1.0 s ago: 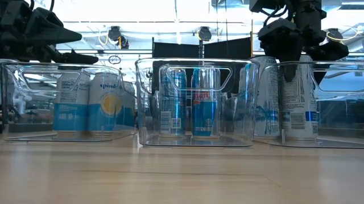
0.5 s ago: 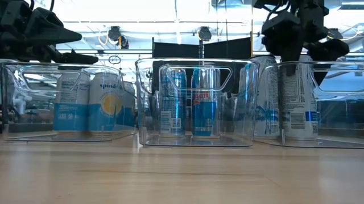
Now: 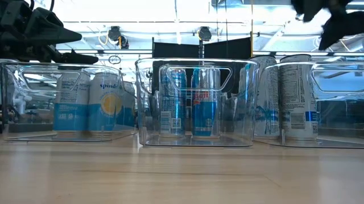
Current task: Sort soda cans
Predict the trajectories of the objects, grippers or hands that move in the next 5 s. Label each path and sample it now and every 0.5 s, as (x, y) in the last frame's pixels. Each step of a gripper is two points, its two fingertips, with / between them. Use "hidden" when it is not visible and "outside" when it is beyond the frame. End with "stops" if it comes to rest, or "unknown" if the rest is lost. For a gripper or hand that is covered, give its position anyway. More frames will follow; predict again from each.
robot's left gripper: (96, 55)/(80, 32) (96, 55)/(80, 32) (96, 55)/(80, 32) (96, 55)/(80, 32) (96, 55)/(80, 32) (96, 55)/(80, 32) (96, 54)/(80, 31) (98, 56)/(92, 39) stops
robot's right gripper: (303, 26)/(319, 51) (298, 30)/(297, 45) (265, 15)/(256, 32) (285, 34)/(272, 49) (296, 41)/(278, 56) (299, 45)/(280, 60) (298, 50)/(279, 64) (300, 51)/(279, 65) (299, 46)/(279, 59) stops

